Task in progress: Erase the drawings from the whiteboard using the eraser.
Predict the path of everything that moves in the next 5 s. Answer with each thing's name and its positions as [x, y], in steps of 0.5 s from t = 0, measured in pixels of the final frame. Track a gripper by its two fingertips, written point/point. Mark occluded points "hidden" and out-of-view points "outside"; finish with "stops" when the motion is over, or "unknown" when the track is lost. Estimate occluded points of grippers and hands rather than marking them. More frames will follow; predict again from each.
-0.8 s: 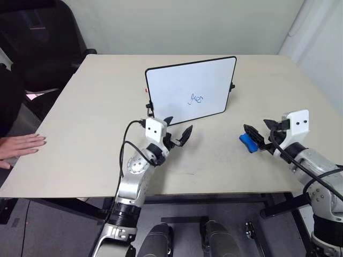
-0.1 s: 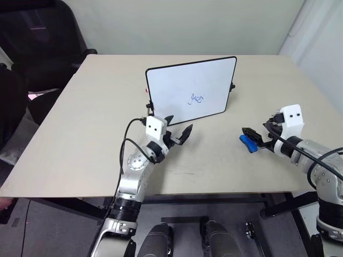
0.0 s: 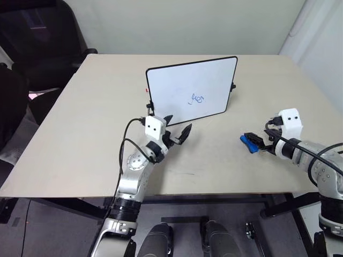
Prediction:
blue whiteboard eraser: [249, 143] [249, 143] [249, 143] [242, 135] [216, 110] [186, 95] [186, 99] [185, 103] [181, 105] [186, 106] [192, 107]
left gripper: [173, 115]/[192, 124] [171, 116]/[190, 124] [169, 116]/[188, 124] [167, 116]/[187, 124] [166, 115]/[186, 123] [166, 114]/[185, 122] [163, 114]/[183, 122] [161, 114]/[181, 122] stops
right gripper: [244, 134]/[264, 130] [241, 145]/[259, 138] [245, 145]/[257, 140] [240, 138]/[248, 134] [214, 115]/[222, 111] [184, 101]/[192, 97] [183, 105]/[191, 101] [182, 108]/[190, 105] [178, 111]/[186, 108] [183, 111]/[192, 108] [188, 111]/[197, 108]

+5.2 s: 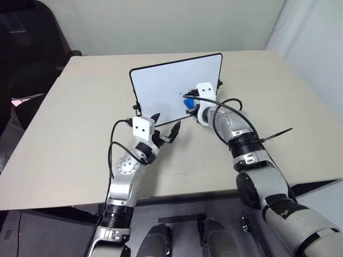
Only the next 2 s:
blue whiteboard eraser: [190, 107] [185, 92] [185, 96] [211, 119] [238, 134]
right gripper: [186, 111]/[196, 108] [182, 97]/[191, 94] [182, 102]/[191, 99] [208, 123]/[217, 120] [236, 139]/[245, 136]

